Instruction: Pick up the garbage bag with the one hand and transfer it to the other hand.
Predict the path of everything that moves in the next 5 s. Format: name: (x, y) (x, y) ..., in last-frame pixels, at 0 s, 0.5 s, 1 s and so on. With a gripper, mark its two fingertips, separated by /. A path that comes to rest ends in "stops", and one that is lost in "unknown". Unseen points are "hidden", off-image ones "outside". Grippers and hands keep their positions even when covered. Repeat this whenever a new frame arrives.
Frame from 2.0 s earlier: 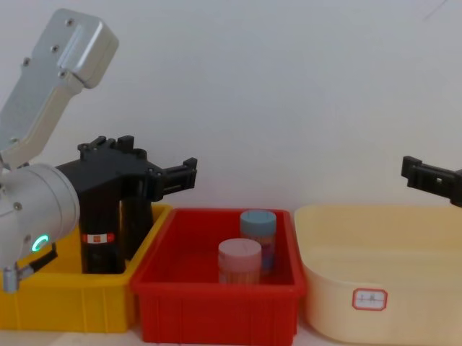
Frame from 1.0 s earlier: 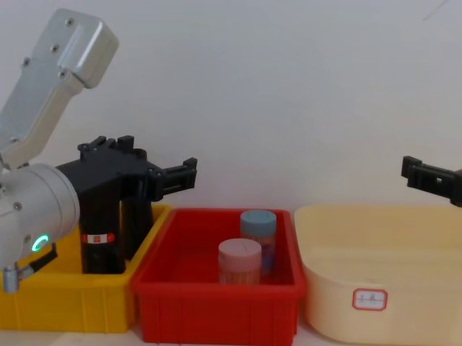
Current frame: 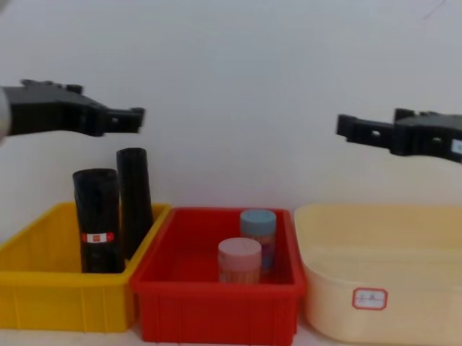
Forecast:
robot's left gripper: (90, 90)/(148, 114) (18, 91)/(76, 108) (34, 114)/(85, 129) (58, 147)/(104, 163) (83, 170)/(127, 186) (104, 185)/(141, 199) (117, 191)/(138, 199) (120, 193)/(137, 199) stops
robot's right gripper: (341, 123)/(396, 115) (263, 94)/(311, 90) (224, 102)/(271, 101) (208, 118)/(254, 118) (202, 130)/(248, 130) (206, 141)/(251, 141) (200, 176)/(245, 174) (196, 218)/(241, 210) (210, 232)/(254, 218) (217, 249)/(259, 231) (216, 258)/(257, 240)

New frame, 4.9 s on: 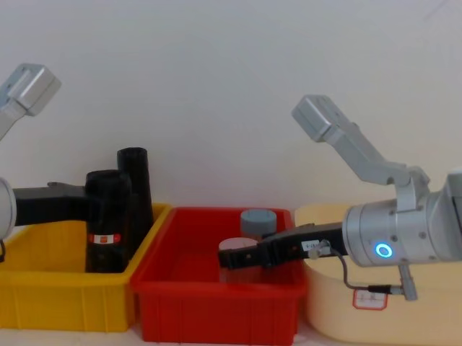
black garbage bag roll with red label: (108, 231) (108, 231) (116, 187) (149, 149) (219, 119) (289, 88) (320, 92) (339, 108) (362, 118) (392, 119) (396, 129)
toothpick jar with pink lid: (240, 272) (243, 270) (247, 235) (276, 202) (345, 172) (414, 141) hidden hidden hidden hidden hidden
robot's left gripper: (121, 194)/(137, 200) (121, 194)/(137, 200) (123, 173)/(139, 179) (144, 78)/(161, 83) (213, 27)/(230, 31) (295, 44)/(312, 45) (336, 44)/(354, 45) (345, 60)/(363, 61) (371, 79)/(390, 80) (407, 74)/(427, 75) (410, 81)/(429, 83)
robot's right gripper: (216, 257)/(259, 239) (221, 257)/(250, 245) (220, 239)/(249, 228) (241, 163)/(271, 154) (312, 94)/(344, 86) (389, 114)/(423, 107) (436, 182)/outside (444, 205)/outside (422, 181)/outside (375, 159)/(421, 149) (364, 142)/(410, 133)

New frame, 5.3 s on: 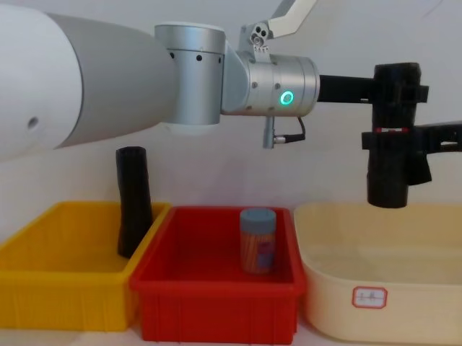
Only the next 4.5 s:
black garbage bag roll with red label: (393, 136) (377, 146) (375, 148) (374, 151) (371, 151) (371, 152) (394, 154) (418, 197) (424, 225) (435, 255)
robot's left gripper: (407, 90)/(426, 92) (404, 101)/(423, 104) (401, 105)/(421, 108) (396, 106)/(416, 109) (395, 106)/(414, 109) (393, 105)/(418, 109) (382, 103)/(430, 112) stops
robot's right gripper: (361, 138)/(408, 130) (336, 154)/(381, 145) (322, 164)/(368, 157) (325, 167)/(359, 164) (329, 167)/(353, 165) (328, 168)/(352, 167) (347, 169)/(372, 167) (396, 171)/(434, 171) (418, 173)/outside (427, 174)/outside

